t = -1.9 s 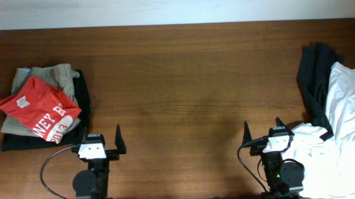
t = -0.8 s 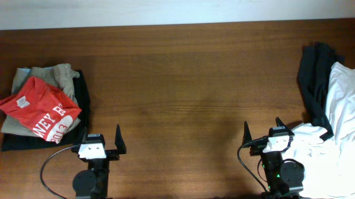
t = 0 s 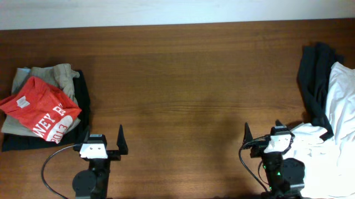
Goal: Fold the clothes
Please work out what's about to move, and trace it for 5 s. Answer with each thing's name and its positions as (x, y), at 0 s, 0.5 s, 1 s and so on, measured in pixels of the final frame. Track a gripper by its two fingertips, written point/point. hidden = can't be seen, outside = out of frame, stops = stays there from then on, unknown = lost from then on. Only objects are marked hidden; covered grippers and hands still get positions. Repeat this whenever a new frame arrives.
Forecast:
white printed T-shirt: (332, 145) (331, 145) (309, 126) (289, 121) (286, 120) (274, 111) (242, 108) (242, 108) (228, 103) (161, 80) (151, 77)
dark navy garment: (324, 102) (323, 105) (318, 107) (313, 108) (306, 109) (295, 113) (287, 112) (287, 112) (285, 112) (276, 111) (276, 111)
robot's left gripper: (90, 127)/(120, 126) (93, 110)/(121, 109) (92, 105)/(121, 105) (93, 105)/(122, 104) (93, 104)/(122, 104) (93, 104)/(122, 104) (110, 95)/(136, 97) (165, 120)/(182, 113) (174, 117)/(176, 115) (87, 55)/(103, 45) (125, 116)/(148, 109)
robot's right gripper: (246, 123)/(275, 121) (263, 113)/(292, 116) (296, 110)/(296, 110) (235, 88)/(241, 87) (230, 88)/(230, 88) (228, 44)/(228, 44) (223, 66)/(248, 62) (250, 74)/(275, 77) (250, 75)/(275, 78) (278, 77)/(299, 83) (238, 107)/(238, 107)

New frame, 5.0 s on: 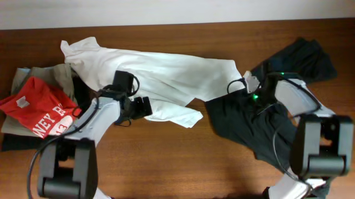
white printed T-shirt: (151, 77) (151, 77) (151, 77) (143, 82) (143, 82) (157, 85) (157, 85) (157, 85) (157, 85) (171, 82) (195, 88)
dark navy garment: (276, 111) (311, 116) (325, 122) (326, 126) (326, 126) (326, 126) (326, 126) (326, 126) (326, 126) (324, 124) (323, 123)
robot's left gripper: (125, 116)/(148, 109) (127, 118)/(149, 111) (142, 103)/(142, 103) (92, 104)/(115, 93) (107, 127)/(130, 119) (120, 121)/(138, 115) (125, 120)/(144, 115) (128, 122)/(145, 119) (138, 119)/(138, 119) (94, 33)/(94, 33) (107, 41)/(107, 41)
robot's right gripper: (238, 107)/(238, 107) (323, 127)/(326, 134) (261, 93)/(270, 97) (227, 90)/(239, 92) (222, 89)/(228, 89) (247, 93)/(258, 96) (243, 92)/(252, 96) (248, 97)/(248, 97) (248, 99)/(248, 99) (315, 50)/(316, 50) (305, 55)/(305, 55)

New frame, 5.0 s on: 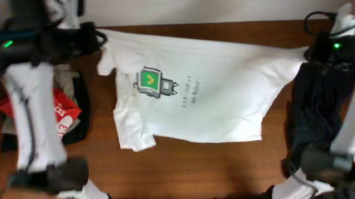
white printed T-shirt: (195, 88) (210, 102) (210, 102) (210, 102) (204, 85) (222, 93) (232, 98) (232, 98) (215, 67) (199, 35) (192, 31)
robot's left gripper: (107, 41)/(107, 41) (160, 78)/(170, 78) (161, 92)/(172, 93) (164, 92)/(164, 92) (135, 47)/(135, 47) (144, 55)/(149, 56) (166, 85)/(176, 88) (182, 89)/(184, 90) (110, 9)/(110, 9) outside (128, 44)/(128, 44)
robot's right gripper: (305, 55)/(305, 55) (296, 73)/(296, 74) (296, 73)/(296, 74) (296, 73)/(296, 74) (303, 63)/(303, 63) (322, 63)/(322, 63) (320, 65)/(321, 65) (320, 65)/(321, 65) (324, 43)/(324, 43) (297, 7)/(297, 7) (280, 60)/(280, 60)

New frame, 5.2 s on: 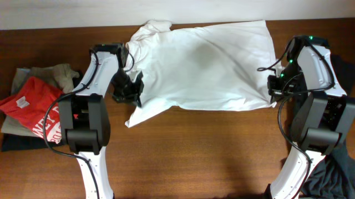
white printed T-shirt: (202, 67) (201, 72) (201, 76) (199, 84) (194, 95) (191, 101) (191, 101) (191, 101) (191, 102) (193, 107) (190, 116)
robot's left gripper: (141, 102)/(141, 102) (128, 125)/(128, 125) (137, 79)/(137, 79) (120, 100)/(136, 95) (120, 127)/(120, 127) (102, 86)/(123, 81) (131, 57)/(147, 56) (141, 64)/(141, 64) (140, 68)/(140, 68) (136, 75)/(136, 75) (128, 116)/(128, 116)
robot's right gripper: (272, 101)/(272, 101) (289, 133)/(289, 133) (282, 83)/(283, 84) (274, 106)/(284, 110) (276, 127)/(280, 129) (268, 90)/(290, 101) (266, 90)/(287, 101) (261, 67)/(281, 72) (261, 63)/(267, 65) (273, 72)/(273, 72) (285, 107)/(285, 107)

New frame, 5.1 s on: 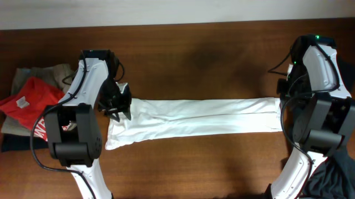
white printed T-shirt: (190, 118) (190, 119) (190, 119) (172, 121) (173, 120) (173, 123) (171, 124) (167, 118) (166, 110) (163, 104) (108, 90)
robot's left gripper: (121, 121)/(131, 119) (131, 124)/(131, 124) (127, 110)/(131, 110) (127, 110)/(132, 109) (125, 112)/(130, 111) (125, 112)/(130, 111) (115, 124)/(135, 122) (96, 88)/(97, 88) (172, 98)/(185, 102) (147, 91)/(161, 91) (74, 65)/(75, 65)
robot's right gripper: (282, 108)/(290, 109) (273, 109)/(290, 113) (272, 107)/(272, 107) (209, 107)/(212, 106) (195, 107)/(209, 101) (203, 117)/(204, 117) (201, 115)/(218, 108) (251, 99)/(272, 99) (251, 99)/(272, 100) (199, 101)/(218, 97) (224, 96)/(244, 95)

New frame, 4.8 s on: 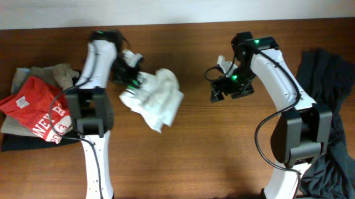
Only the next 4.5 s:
white printed T-shirt: (154, 98) (40, 76) (36, 88) (35, 90) stops
robot's left gripper: (140, 88)/(140, 88) (21, 70)/(21, 70) (10, 77)/(39, 61) (115, 111)/(141, 115) (77, 127)/(112, 123) (77, 128)/(111, 123) (78, 128)/(112, 124) (78, 129)/(112, 124) (77, 131)/(111, 127) (92, 126)/(123, 128)
robot's right gripper: (212, 101)/(232, 97) (226, 97)/(246, 96) (225, 98)/(247, 97) (239, 108)/(262, 112) (249, 116)/(277, 116) (241, 126)/(266, 129) (252, 108)/(284, 103) (250, 122)/(280, 118) stops

